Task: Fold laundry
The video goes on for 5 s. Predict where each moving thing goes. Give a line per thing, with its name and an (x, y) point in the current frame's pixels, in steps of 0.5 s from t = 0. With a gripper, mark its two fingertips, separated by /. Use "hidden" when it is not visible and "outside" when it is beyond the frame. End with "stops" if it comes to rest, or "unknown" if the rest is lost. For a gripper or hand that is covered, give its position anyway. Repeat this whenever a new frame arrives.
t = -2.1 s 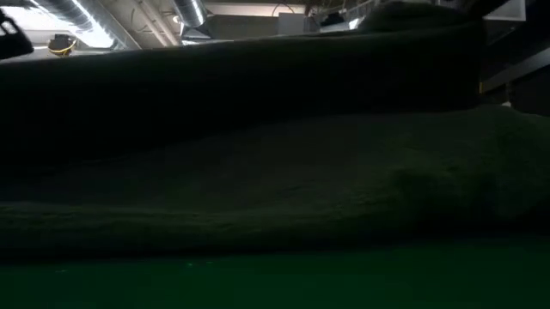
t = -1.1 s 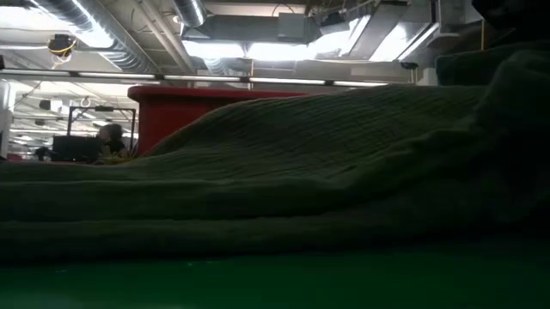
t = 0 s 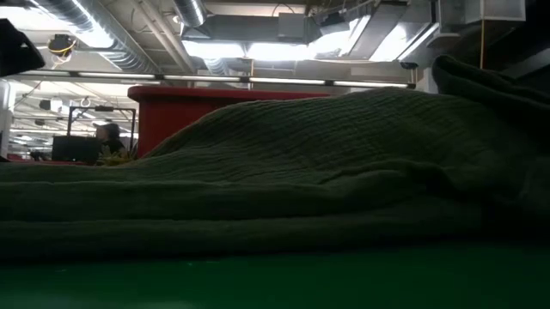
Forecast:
right gripper: outside (416, 39)/(449, 36) (435, 65)/(467, 70) (461, 78)/(473, 78) (513, 76)/(525, 77) (499, 50)/(523, 51) (486, 24)/(520, 26) outside outside outside outside

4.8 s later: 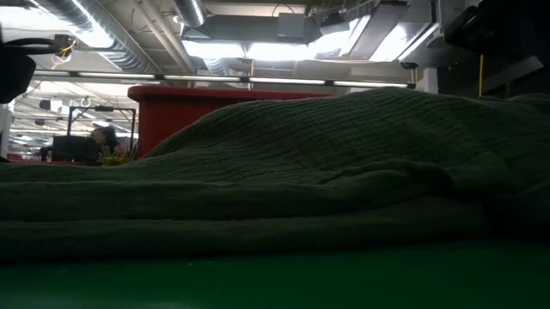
green button-up shirt: (311, 176) (311, 176) (311, 176) (307, 176) (299, 174) (297, 174) (290, 172) (272, 158) (293, 153) (335, 148) (361, 153)
left gripper: outside outside outside (2, 176)/(7, 172) outside outside outside outside outside outside (430, 39)/(421, 45)

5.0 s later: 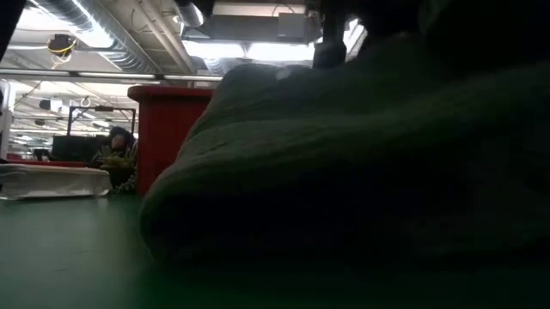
green button-up shirt: (361, 153) (370, 165) (382, 159) (395, 153) (396, 159) (395, 161) (395, 161) (395, 163) (395, 163) (402, 167) (401, 166)
left gripper: (430, 39)/(421, 45) (434, 69)/(425, 73) (438, 51)/(429, 55) (441, 33)/(433, 37) (459, 51)/(450, 56) (464, 57)/(454, 61) (485, 15)/(459, 12) (445, 1)/(422, 1) (361, 2)/(339, 0) (272, 58)/(222, 60) (238, 39)/(199, 47)
right gripper: outside outside outside outside outside outside outside outside (452, 67)/(486, 62) (498, 103)/(524, 103) (500, 99)/(524, 99)

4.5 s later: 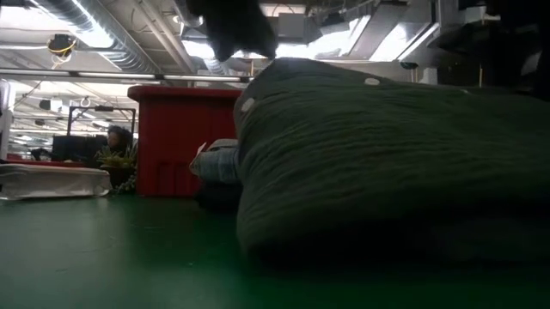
green button-up shirt: (402, 167) (401, 166) (401, 165) (399, 164) (399, 164) (399, 164) (399, 164) (394, 164) (375, 163) (368, 164) (361, 165)
left gripper: (272, 58)/(222, 60) (238, 39)/(199, 47) (204, 20)/(177, 34) outside outside (187, 23)/(185, 2) (187, 23)/(185, 2) (184, 22)/(180, 1) (173, 17)/(161, 1) (176, 27)/(171, 3) (178, 36)/(182, 6)

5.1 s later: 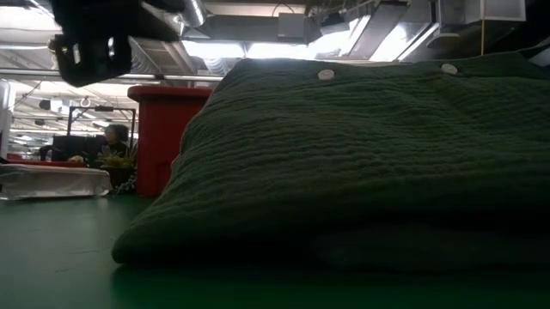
green button-up shirt: (359, 165) (355, 160) (350, 155) (345, 150) (378, 107) (410, 64) (425, 37) (413, 32) (409, 45) (412, 71) (412, 86)
left gripper: (179, 38)/(184, 7) (199, 52)/(201, 32) (220, 66)/(218, 57) (241, 80)/(235, 82) (269, 57)/(264, 61) (297, 35)/(292, 39) (314, 23)/(309, 28) (314, 28)/(309, 32) (302, 51)/(297, 55) (281, 85)/(276, 89) (273, 102)/(262, 107)
right gripper: outside outside outside outside outside outside outside (503, 43)/(511, 47) (510, 57)/(519, 61) (523, 81)/(532, 85) (527, 93)/(539, 98)

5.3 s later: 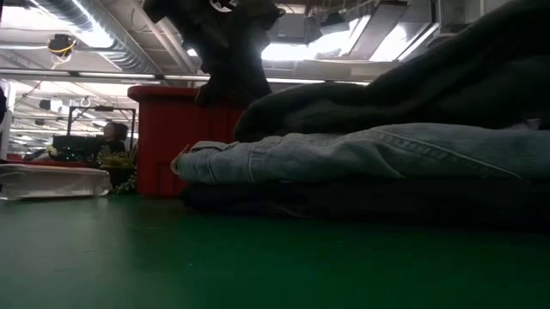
green button-up shirt: (412, 89) (411, 95) (411, 98) (411, 98) (407, 113) (406, 117) (406, 110) stops
left gripper: (273, 105)/(253, 112) (260, 83)/(212, 89) (255, 47)/(220, 55) (289, 55)/(269, 63) (322, 116)/(294, 120) (318, 122)/(292, 124) (358, 54)/(337, 53) (360, 50)/(341, 49) (339, 92)/(318, 92) (329, 131)/(308, 131) (328, 127)/(306, 127)
right gripper: (524, 94)/(541, 99) outside outside outside (438, 100)/(481, 100) (445, 107)/(488, 107) (426, 50)/(456, 54) (411, 22)/(431, 30) (426, 71)/(448, 74) (441, 124)/(467, 124) (443, 120)/(468, 120)

